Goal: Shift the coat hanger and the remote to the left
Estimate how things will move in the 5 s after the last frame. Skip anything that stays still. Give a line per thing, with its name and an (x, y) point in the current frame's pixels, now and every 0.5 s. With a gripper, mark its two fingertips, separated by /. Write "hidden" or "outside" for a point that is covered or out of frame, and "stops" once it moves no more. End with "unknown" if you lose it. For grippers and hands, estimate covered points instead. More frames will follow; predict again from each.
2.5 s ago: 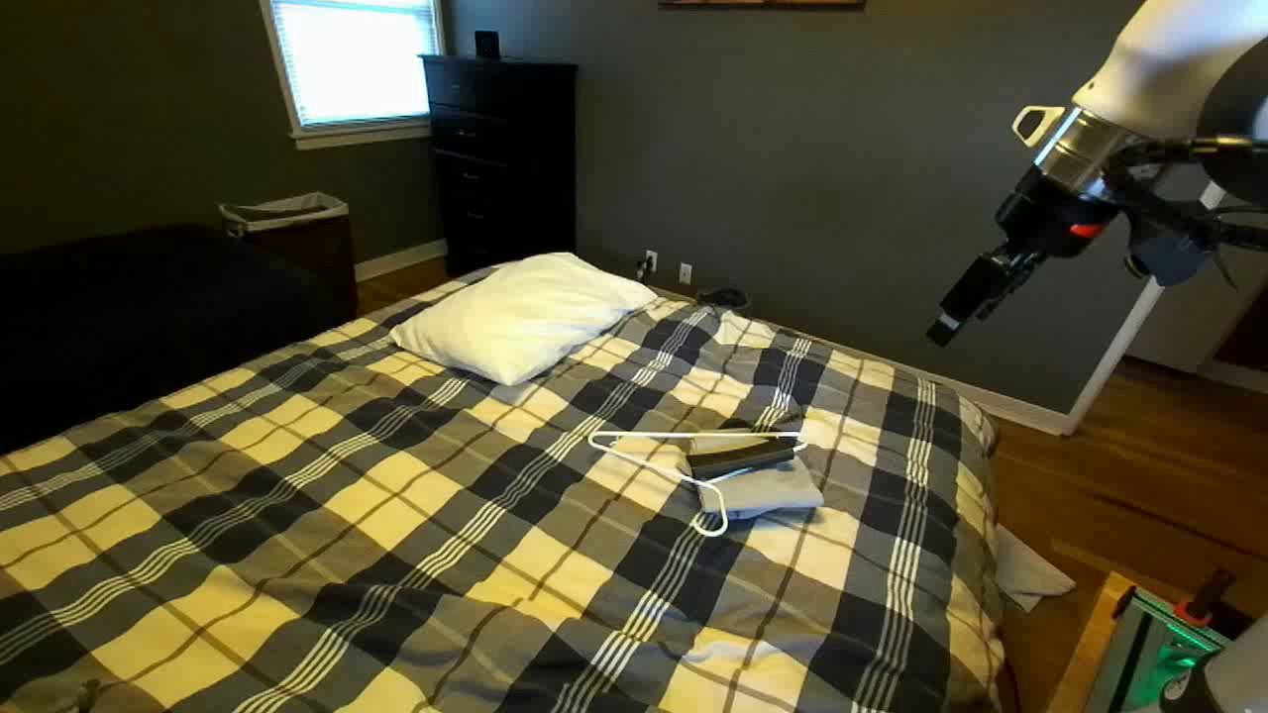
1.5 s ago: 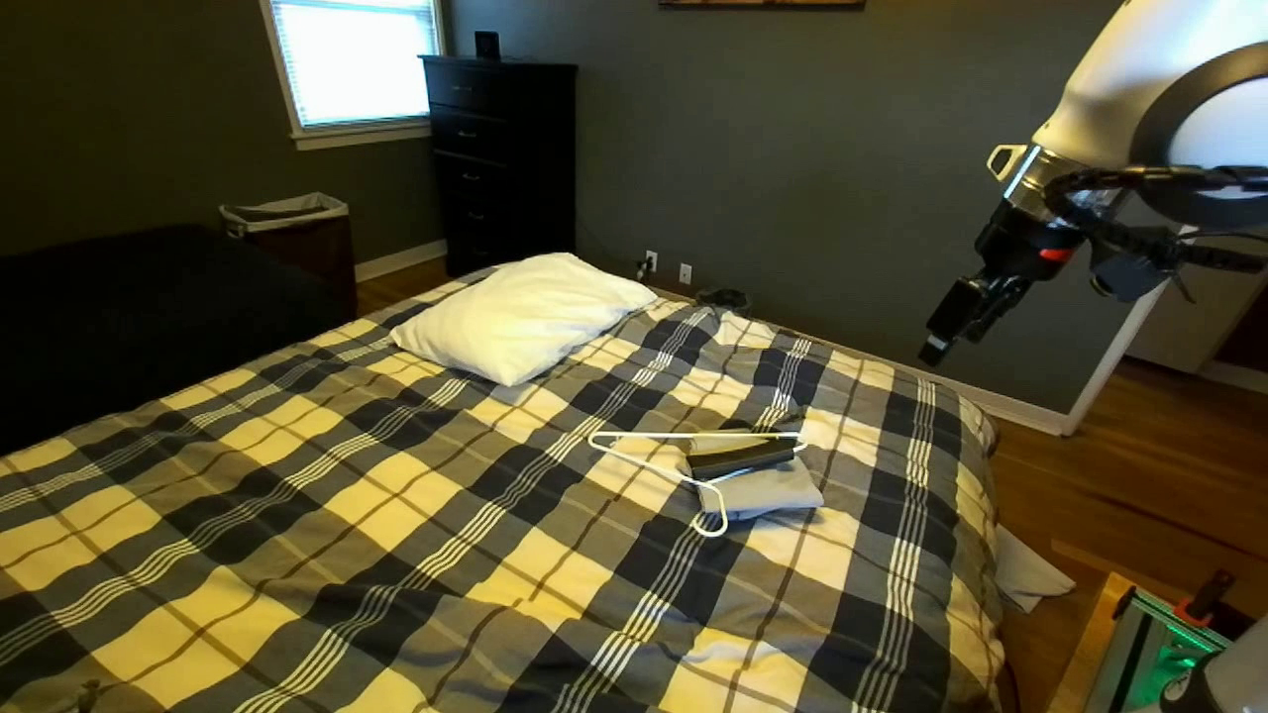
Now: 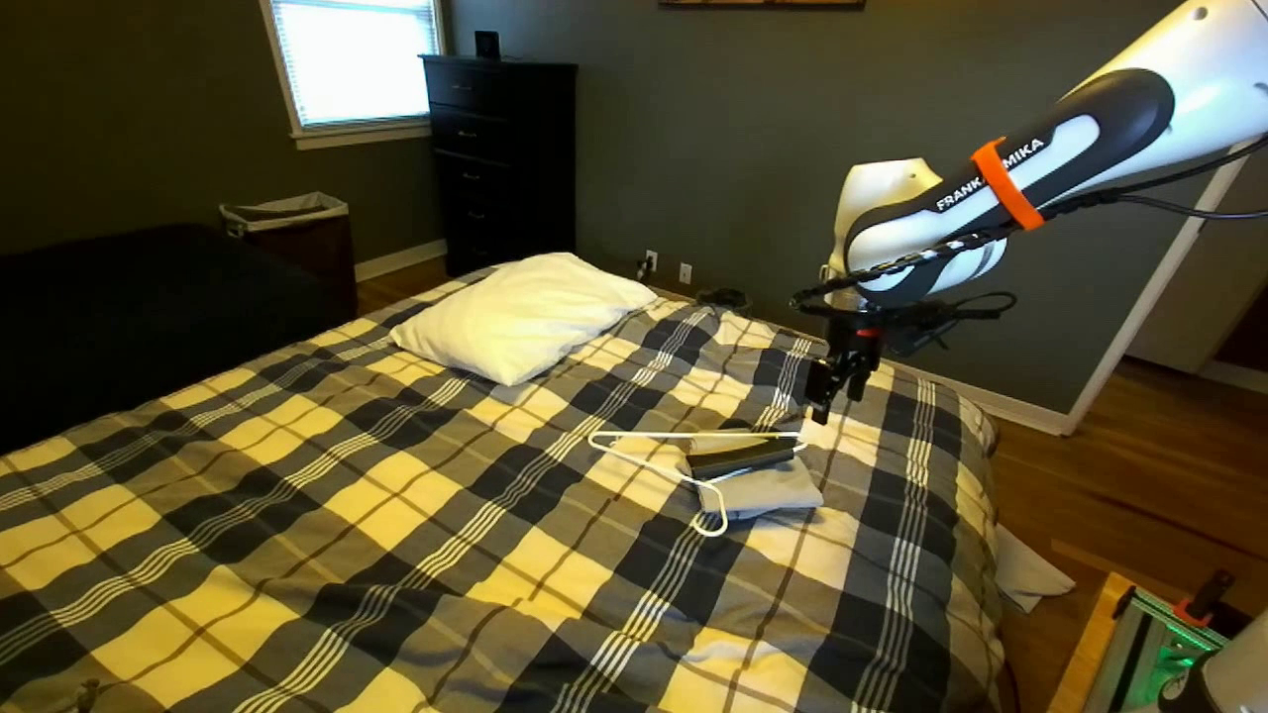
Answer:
black remote: (741, 458) (741, 458) (741, 458) (741, 458) (741, 458) (740, 458) (738, 458) (736, 458) (731, 458) (714, 455) (687, 503)
gripper: (853, 400)/(821, 423) (810, 385)/(796, 411) (762, 410)/(766, 437) (759, 425)/(765, 453) (751, 434)/(760, 466) (740, 441)/(748, 475) (724, 440)/(731, 471) (728, 447)/(734, 476) (730, 454)/(734, 472) (708, 445)/(717, 464) (679, 518)/(693, 546)

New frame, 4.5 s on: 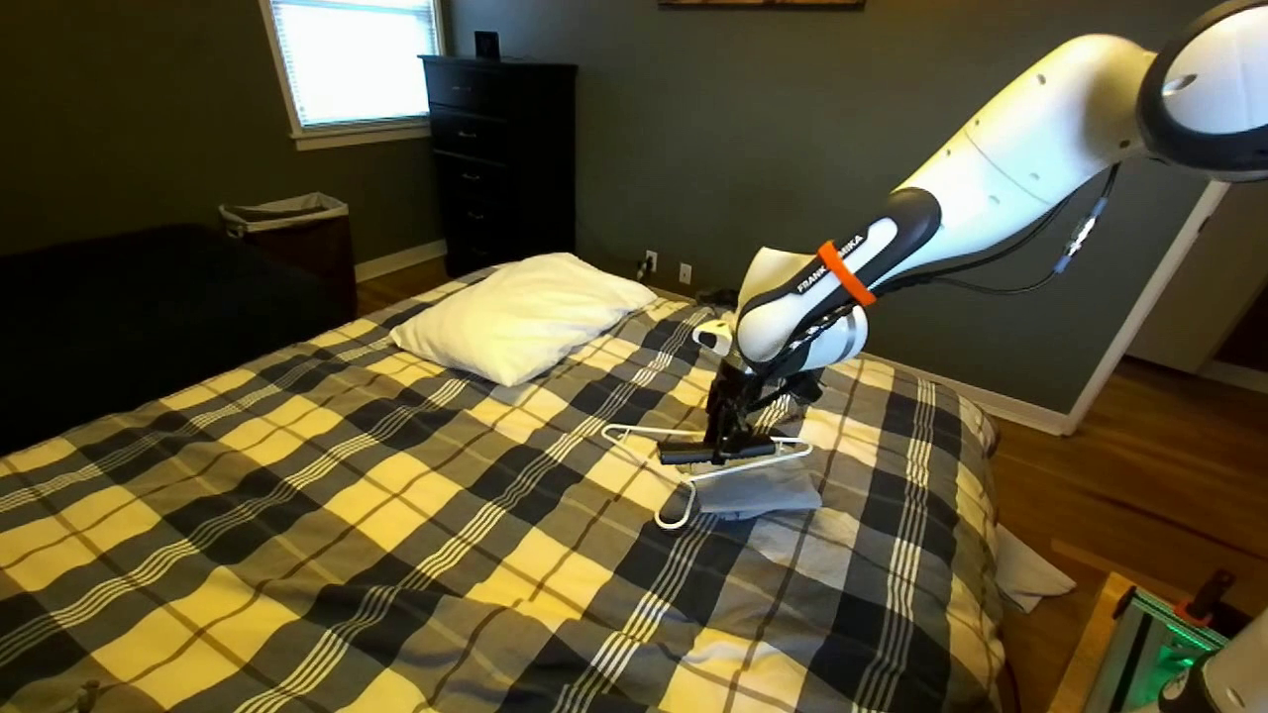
black remote: (715, 452) (689, 500) (678, 547) (682, 605) (680, 630) stops
white coat hanger: (703, 463) (703, 463) (703, 463) (703, 463) (703, 463) (703, 463) (703, 463) (704, 463) (707, 450) (631, 450) (559, 522)
gripper: (710, 444)/(718, 462) (682, 515)/(697, 542) (669, 521)/(679, 552) (671, 597)/(686, 630) (669, 578)/(693, 632) (725, 449)/(735, 494) (747, 439)/(750, 474) (750, 454)/(751, 475) (745, 468)/(745, 471) (687, 462)/(688, 466) (617, 536)/(619, 540)

